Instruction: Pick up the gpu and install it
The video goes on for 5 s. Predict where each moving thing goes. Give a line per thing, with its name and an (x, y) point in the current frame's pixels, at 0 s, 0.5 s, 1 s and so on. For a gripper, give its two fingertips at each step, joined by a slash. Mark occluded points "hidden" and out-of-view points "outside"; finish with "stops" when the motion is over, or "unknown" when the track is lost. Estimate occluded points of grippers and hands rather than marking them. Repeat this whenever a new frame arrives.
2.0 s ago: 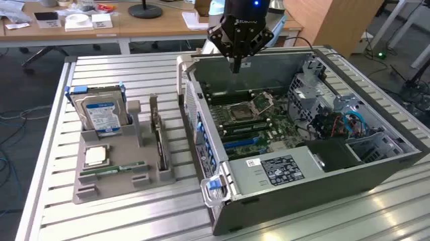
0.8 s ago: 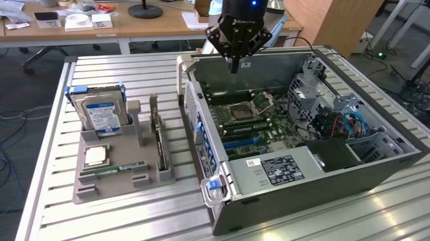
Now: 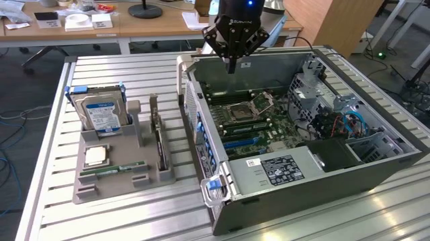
gripper: (229, 71)/(229, 71) (227, 71)/(227, 71) (224, 71)/(224, 71) (222, 71)/(222, 71) (218, 72)/(217, 72) (214, 72)/(213, 72) (210, 73)/(210, 73) (207, 73)/(207, 73) (204, 73)/(203, 73) (201, 73)/(201, 73) (197, 74)/(197, 74)

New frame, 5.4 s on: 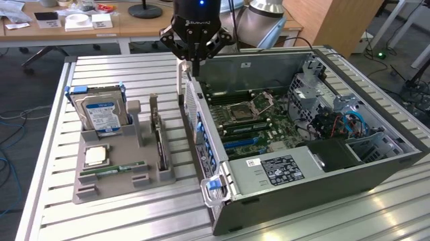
gripper: (194, 74)/(194, 74) (190, 75)/(189, 75) (184, 75)/(184, 75) (178, 76)/(177, 76) (170, 77)/(170, 77) (164, 78)/(164, 78) (160, 78)/(160, 78) (159, 78)/(158, 78) (156, 79)/(156, 79) (153, 79)/(153, 79) (153, 80)/(152, 80)

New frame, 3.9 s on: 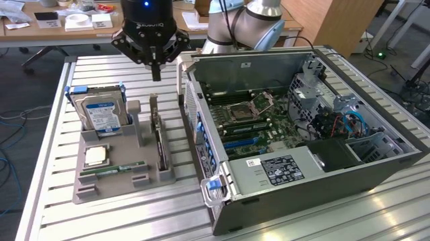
gripper: (157, 78)/(157, 78) (153, 79)/(153, 79) (153, 80)/(152, 80) (153, 82)/(153, 82) (153, 85)/(153, 85) (153, 88)/(153, 88) (152, 88)/(151, 88) (149, 89)/(148, 89) stops

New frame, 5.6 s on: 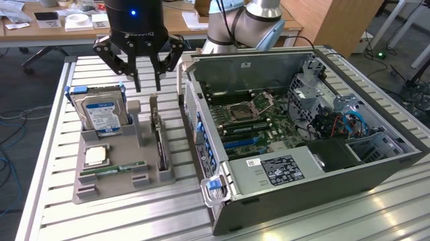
gripper: (155, 88)/(141, 89) (157, 88)/(139, 89) (157, 91)/(140, 92) (158, 94)/(140, 95) (158, 98)/(141, 99) (158, 99)/(141, 100) (158, 99)/(141, 100) (158, 102)/(142, 103) (159, 105)/(142, 106) stops

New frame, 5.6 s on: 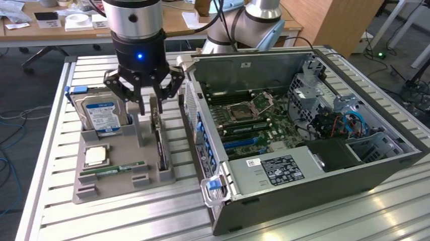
gripper: (159, 111)/(143, 112) (159, 112)/(143, 113) (160, 114)/(144, 116) (160, 117)/(144, 118) (160, 117)/(144, 119) (160, 117)/(144, 119) (162, 118)/(143, 120) (162, 121)/(143, 123) (164, 121)/(145, 123) (164, 123)/(146, 125) (165, 126)/(146, 128)

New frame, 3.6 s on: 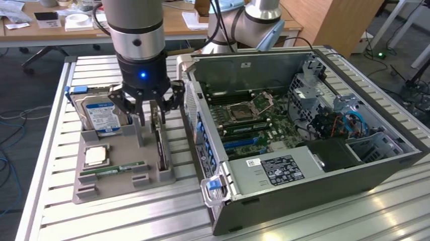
gripper: (162, 121)/(143, 123) (164, 121)/(145, 123) (164, 124)/(146, 126) (165, 127)/(147, 129) (165, 130)/(147, 131) (165, 132)/(147, 134) (166, 134)/(149, 136) (166, 136)/(149, 138) stops

